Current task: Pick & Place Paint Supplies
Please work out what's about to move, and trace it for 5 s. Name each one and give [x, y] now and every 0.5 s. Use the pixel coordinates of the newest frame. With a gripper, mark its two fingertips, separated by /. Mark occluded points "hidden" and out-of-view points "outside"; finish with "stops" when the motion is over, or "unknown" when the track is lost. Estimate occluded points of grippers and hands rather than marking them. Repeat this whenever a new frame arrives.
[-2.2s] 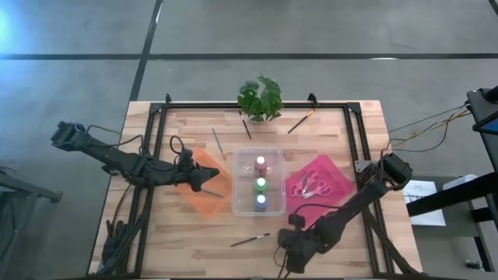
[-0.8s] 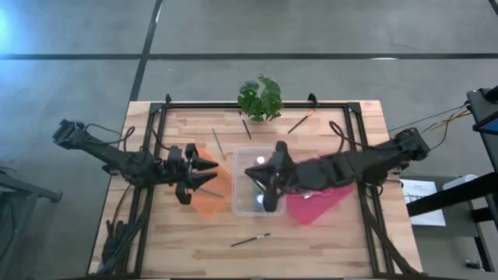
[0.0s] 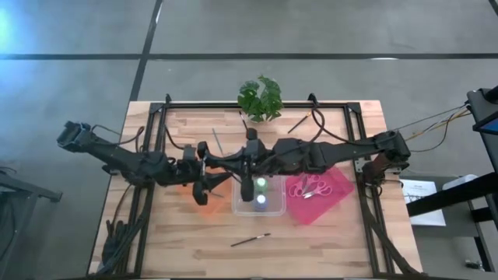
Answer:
black paintbrush: [230, 172] [230, 168] [215, 161] [201, 170] [197, 176] [199, 177] [202, 178] [217, 176] [222, 176] stops
robot's left gripper: [233, 162]/[233, 175] [234, 170]/[234, 171] [222, 164]/[223, 164] [206, 178]/[206, 178] [206, 173]/[206, 173] [201, 179]/[201, 178] [203, 178]/[204, 177] [204, 175]/[206, 174] [209, 172]/[210, 173] [200, 164]/[199, 167] [201, 169]/[200, 173]
robot's right gripper: [217, 162]/[217, 162] [219, 163]/[219, 163] [226, 157]/[226, 157] [248, 168]/[248, 167] [254, 171]/[254, 170] [254, 172]/[254, 172] [255, 173]/[255, 173] [255, 173]/[255, 173] [268, 196]/[268, 196] [285, 274]/[285, 274] [275, 278]/[275, 270]

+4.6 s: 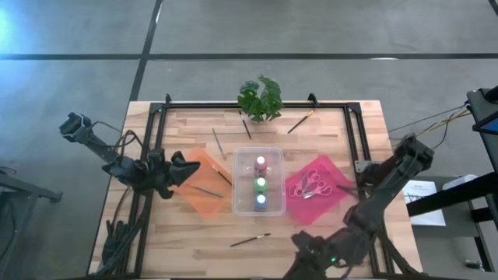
black paintbrush with dark bristles: [251, 240] [251, 240] [251, 240] [251, 240] [251, 240] [251, 240] [251, 239] [251, 248] [247, 261] [238, 244] [232, 219]
robot's left gripper: [200, 164]/[198, 168] [202, 169]/[200, 173] [203, 171]/[201, 174] [203, 171]/[201, 174] [203, 171]/[201, 174] [203, 171]/[201, 174] [203, 171]/[201, 174] [203, 171]/[201, 174] [203, 172]/[201, 176] [206, 195]/[204, 200] [219, 212]/[215, 226]
robot's right gripper: outside [275, 269]/[276, 258] [267, 262]/[269, 251] [263, 243]/[267, 234] [263, 239]/[267, 230] [263, 242]/[266, 233] [265, 244]/[267, 236] [268, 251]/[268, 251] [261, 265]/[261, 265] [263, 243]/[263, 242] [254, 217]/[254, 217]

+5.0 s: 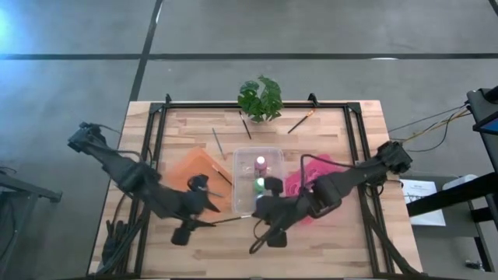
black paintbrush with dark bristles: [232, 219] [232, 217] [231, 215] [232, 210] [232, 205] [211, 192] [204, 187] [204, 184] [206, 180] [212, 179] [212, 178]
robot's left gripper: [219, 212]/[215, 226] [237, 210]/[235, 221] [238, 211]/[237, 221] [238, 207]/[238, 214] [236, 206]/[236, 207] [213, 197]/[214, 198] [214, 188]/[215, 188] [211, 181]/[211, 181] [209, 177]/[210, 176] stops
robot's right gripper: [254, 217]/[254, 217] [256, 213]/[256, 213] [254, 211]/[254, 211] [251, 209]/[251, 209] [251, 211]/[251, 211] [258, 207]/[258, 196] [262, 196]/[264, 182] [266, 195]/[268, 181] stops

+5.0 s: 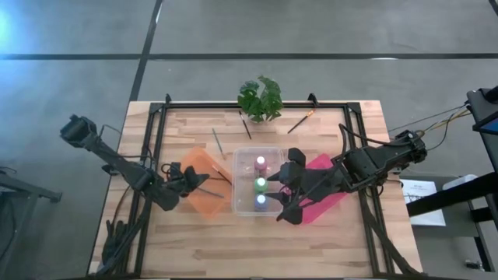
robot's left gripper: [209, 177]/[210, 176] [208, 167]/[208, 167] [192, 133]/[194, 135] [205, 105]/[206, 108] [215, 125]/[217, 127] [218, 141]/[221, 142] [219, 153]/[221, 153] stops
robot's right gripper: [266, 194]/[268, 181] [266, 194]/[268, 180] [266, 194]/[268, 180] [265, 186]/[269, 173] [273, 181]/[279, 169] stops

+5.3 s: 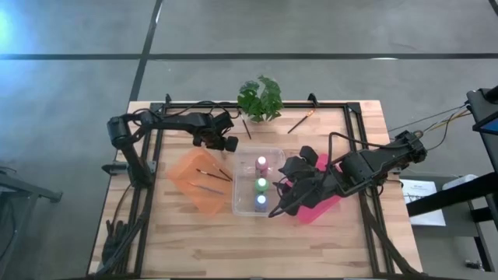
robot's left gripper: [221, 149]/[223, 150] [222, 150]/[224, 150] [222, 141]/[224, 141] [222, 145]/[224, 145] [220, 147]/[222, 147] [219, 145]/[221, 145] [215, 143]/[217, 143] [218, 143]/[220, 143] [217, 146]/[219, 146] [216, 144]/[217, 145] [217, 140]/[218, 140]

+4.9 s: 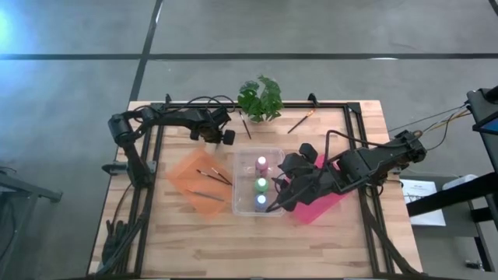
gray paintbrush: [216, 142] [217, 134] [214, 129] [198, 170] [204, 174] [209, 186] stops
robot's left gripper: [218, 141]/[218, 141] [218, 133]/[218, 133] [211, 133]/[211, 133] [201, 173]/[201, 173] [200, 176]/[201, 178] [207, 163]/[210, 166] [228, 125]/[231, 126] [244, 123]/[246, 124] [245, 127]/[245, 127] stops
robot's right gripper: [273, 179]/[278, 167] [273, 180]/[279, 169] [274, 184]/[279, 173] [272, 188]/[277, 176] [272, 189]/[277, 178] [272, 190]/[278, 179] [273, 190]/[278, 179] [274, 193]/[279, 182] [275, 194]/[281, 183] [275, 193]/[281, 182] [275, 190]/[282, 180]

